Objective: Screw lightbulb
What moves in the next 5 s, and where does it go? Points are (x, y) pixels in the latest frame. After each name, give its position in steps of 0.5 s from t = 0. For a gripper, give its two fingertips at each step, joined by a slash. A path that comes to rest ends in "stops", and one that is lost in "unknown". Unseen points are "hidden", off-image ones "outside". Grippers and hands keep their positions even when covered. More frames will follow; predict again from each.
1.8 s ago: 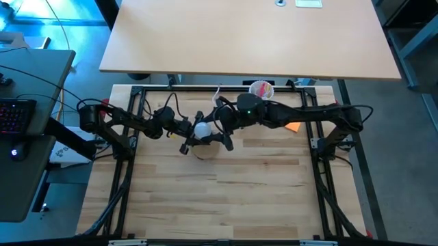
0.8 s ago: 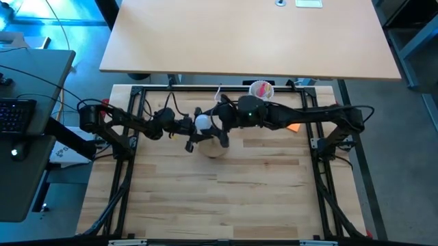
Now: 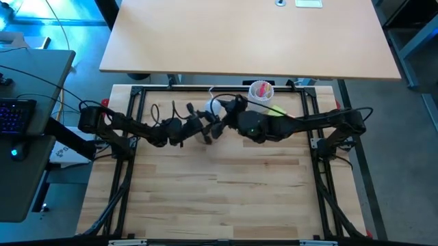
white lightbulb: (213, 108) (213, 106) (213, 109) (215, 117) (217, 119) (218, 120) (219, 120) (219, 119) (219, 119) (217, 119) (214, 120)
lamp with round wooden base and black socket: (209, 127) (207, 124) (206, 123) (209, 129) (211, 133) (213, 134) (214, 136) (216, 137) (216, 138) (215, 139) (213, 140)
robot's left gripper: (217, 111)/(220, 117) (211, 103)/(215, 109) (213, 107)/(217, 113) (219, 115)/(222, 121) (222, 120)/(224, 127) (223, 122)/(224, 129) (223, 122)/(224, 128) (226, 124)/(226, 131) (226, 126)/(226, 132) stops
robot's right gripper: (207, 111)/(217, 102) (208, 105)/(219, 99) (204, 113)/(214, 104) (203, 119)/(212, 108) (206, 122)/(214, 108) (203, 120)/(211, 105) (225, 128)/(232, 111) (245, 136)/(252, 123) (246, 132)/(253, 121) (246, 125)/(254, 116) (239, 133)/(242, 118)

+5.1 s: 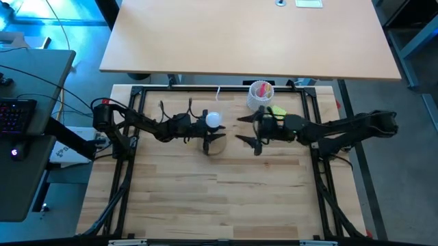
robot's left gripper: (226, 128)/(226, 134) (225, 130)/(225, 137) (214, 125)/(214, 136) (213, 122)/(213, 130) (213, 123)/(213, 130) (214, 124)/(214, 131) (215, 124)/(215, 131) (215, 124)/(215, 132) (215, 124)/(215, 131) (214, 122)/(215, 129) (213, 118)/(215, 124)
robot's right gripper: (234, 134)/(236, 119) (223, 128)/(224, 113) (223, 131)/(223, 116) (221, 132)/(221, 116) (216, 123)/(217, 109) (218, 120)/(217, 106) (215, 121)/(214, 108) (213, 121)/(212, 108) (208, 121)/(206, 108) (205, 117)/(205, 106) (205, 110)/(211, 101)

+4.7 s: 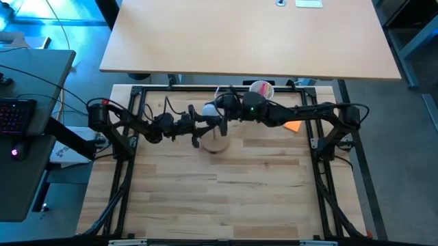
robot's right gripper: (203, 115)/(206, 105) (207, 108)/(215, 101) (206, 111)/(215, 101) (205, 113)/(213, 101) (204, 114)/(212, 103) (203, 116)/(211, 103) (203, 111)/(211, 96) (209, 113)/(215, 95) (215, 113)/(218, 96) (212, 120)/(211, 104) (209, 118)/(211, 102)

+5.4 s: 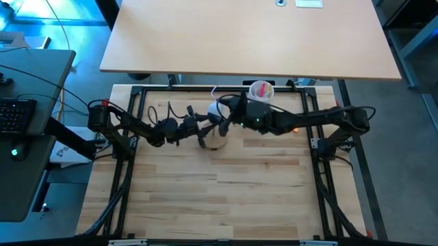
white lightbulb: (216, 111) (217, 112) (218, 120) (215, 136) (211, 142) (210, 142) (215, 134) (220, 127) (219, 125) (216, 124) (220, 135)
lamp with round wooden base and black socket: (214, 133) (215, 134) (218, 140) (214, 155) (213, 160) (216, 161) (218, 152) (217, 145) (217, 142) (218, 141) (220, 148)
robot's left gripper: (215, 116)/(217, 123) (215, 117)/(218, 124) (218, 125)/(220, 132) (217, 142)/(213, 149) (215, 147)/(211, 154) (216, 144)/(212, 151) (220, 136)/(219, 144) (218, 128)/(220, 135) (217, 126)/(220, 133) (217, 125)/(220, 133) (221, 136)/(222, 144)
robot's right gripper: (208, 113)/(217, 100) (208, 112)/(217, 99) (222, 114)/(223, 98) (218, 140)/(215, 123) (211, 149)/(205, 134) (205, 147)/(205, 135) (210, 138)/(216, 127) (214, 130)/(222, 121) (210, 131)/(219, 121) (210, 133)/(218, 120) (215, 137)/(220, 120)

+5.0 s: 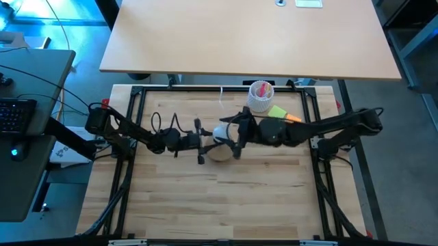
white lightbulb: (220, 135) (214, 150) (214, 151) (214, 145) (220, 139) (220, 139) (220, 138) (220, 138) (220, 138) (219, 139) (216, 147)
lamp with round wooden base and black socket: (220, 148) (212, 167) (211, 168) (215, 166) (218, 159) (218, 159) (218, 159) (218, 159) (218, 159) (218, 160) (216, 165)
robot's left gripper: (221, 136)/(222, 144) (217, 154)/(213, 161) (216, 155)/(212, 162) (218, 149)/(215, 157) (221, 144)/(219, 151) (221, 144)/(219, 151) (221, 143)/(219, 150) (221, 143)/(219, 150) (221, 142)/(219, 150) (221, 142)/(219, 150) (221, 146)/(218, 153)
robot's right gripper: (215, 137)/(220, 120) (219, 150)/(214, 134) (216, 158)/(209, 143) (210, 154)/(209, 139) (210, 146)/(215, 130) (209, 141)/(215, 124) (242, 148)/(243, 128) (237, 155)/(236, 136) (236, 137)/(239, 120) (239, 127)/(236, 112) (242, 144)/(239, 129)

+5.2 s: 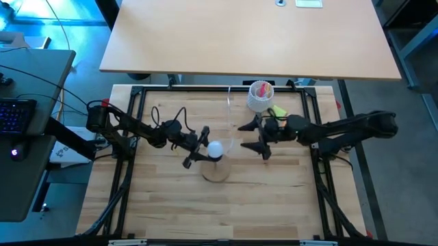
white lightbulb: (215, 150) (212, 154) (210, 157) (210, 158) (209, 158) (209, 158) (209, 158) (209, 159) (208, 159) (209, 151) (212, 139)
lamp with round wooden base and black socket: (216, 167) (213, 170) (211, 172) (211, 173) (211, 173) (211, 173) (210, 174) (210, 174) (211, 174) (213, 167) (216, 157)
robot's left gripper: (218, 155)/(214, 162) (215, 159)/(210, 165) (214, 162)/(208, 168) (213, 162)/(208, 168) (213, 162)/(208, 168) (213, 162)/(208, 168) (213, 161)/(208, 168) (213, 162)/(207, 168) (213, 162)/(208, 168) (217, 154)/(213, 161) (217, 136)/(218, 143)
robot's right gripper: (240, 145)/(237, 131) (218, 155)/(212, 139) (213, 155)/(207, 140) (215, 159)/(208, 143) (218, 157)/(212, 141) (217, 162)/(209, 147) (216, 165)/(209, 149) (213, 164)/(206, 148) (211, 164)/(204, 152) (206, 158)/(205, 144) (212, 137)/(219, 127)

